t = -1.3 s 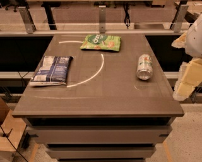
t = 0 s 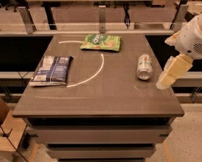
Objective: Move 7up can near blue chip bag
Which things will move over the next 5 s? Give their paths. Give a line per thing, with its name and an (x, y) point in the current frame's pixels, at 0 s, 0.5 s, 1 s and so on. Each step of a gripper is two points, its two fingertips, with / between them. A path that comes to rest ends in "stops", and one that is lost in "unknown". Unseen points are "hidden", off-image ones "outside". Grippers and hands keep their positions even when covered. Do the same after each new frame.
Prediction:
silver 7up can: (145, 67) (145, 67) (145, 67) (145, 67) (145, 67) (145, 67) (143, 66) (136, 58) (128, 47) (125, 46) (115, 45)
robot gripper: (160, 86)/(166, 42) (154, 83)/(164, 42) (150, 81)/(162, 43) (140, 77)/(155, 50) (133, 76)/(147, 57) (132, 76)/(143, 60) (134, 75)/(140, 64) (132, 68)/(137, 58) (128, 59)/(132, 49) (126, 59)/(130, 48) (115, 58)/(119, 47)

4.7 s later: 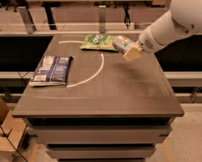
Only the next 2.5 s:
silver 7up can: (125, 46) (108, 47) (89, 51) (78, 58) (74, 62) (72, 63)
robot gripper: (125, 58)/(129, 48) (108, 59)/(113, 49) (90, 63)/(94, 53) (79, 70)/(84, 60) (75, 74)/(81, 62) (74, 77)/(81, 61)

